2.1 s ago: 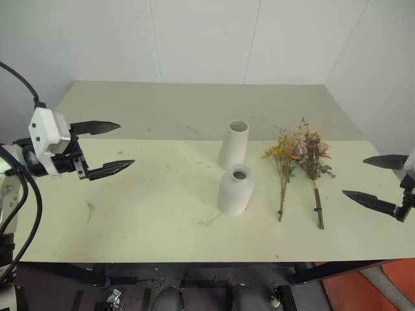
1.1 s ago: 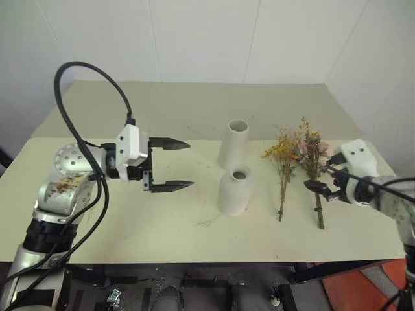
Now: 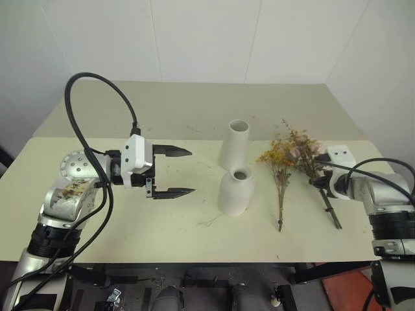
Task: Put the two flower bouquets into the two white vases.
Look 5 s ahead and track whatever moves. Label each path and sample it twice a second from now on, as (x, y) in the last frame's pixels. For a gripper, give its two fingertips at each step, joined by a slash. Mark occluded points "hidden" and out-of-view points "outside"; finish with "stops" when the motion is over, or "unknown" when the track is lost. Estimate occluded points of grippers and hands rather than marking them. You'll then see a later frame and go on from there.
pink rose bouquet: (311, 167) (306, 92) (292, 25) (263, 36) (251, 49) (252, 64) (248, 66) (247, 66) (247, 66) (246, 66) (250, 70)
left gripper: (193, 154)/(195, 190) (171, 146)/(178, 180) (150, 140)/(161, 171) (145, 141)/(156, 171) (142, 142)/(154, 173) (142, 141)/(154, 172) (146, 141)/(157, 171) (147, 145)/(158, 174) (144, 148)/(156, 178) (143, 150)/(155, 179) (147, 146)/(158, 175)
right gripper: (314, 175)/(309, 182) (303, 103)/(298, 106) (286, 40)/(280, 39) (256, 58)/(250, 57) (246, 73)/(236, 72) (256, 89)/(234, 91) (260, 97)/(240, 104) (256, 100)/(238, 107) (245, 98)/(227, 103) (239, 97)/(222, 103) (241, 104)/(227, 115)

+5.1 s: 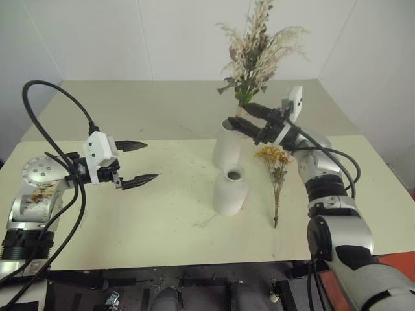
pink rose bouquet: (250, 71) (234, 80) (232, 83) stops
yellow flower bouquet: (277, 172) (281, 173) (283, 173) (287, 161) (297, 132) (307, 102) (328, 50) (305, 67) (293, 92) (271, 130) (252, 153)
left gripper: (148, 145)/(158, 174) (151, 146)/(161, 176) (165, 151)/(172, 181) (181, 158)/(185, 190) (181, 157)/(186, 189) (181, 155)/(186, 188) (177, 151)/(183, 182) (175, 150)/(181, 182) (172, 151)/(178, 183) (170, 152)/(175, 184) (163, 153)/(169, 185)
right gripper: (242, 106)/(228, 118) (268, 116)/(252, 133) (307, 143)/(286, 157) (304, 176)/(285, 184) (303, 160)/(291, 168) (301, 144)/(298, 152) (303, 99)/(297, 100) (273, 119)/(268, 121) (262, 139)/(256, 141) (258, 154)/(243, 163) (290, 167)/(267, 190)

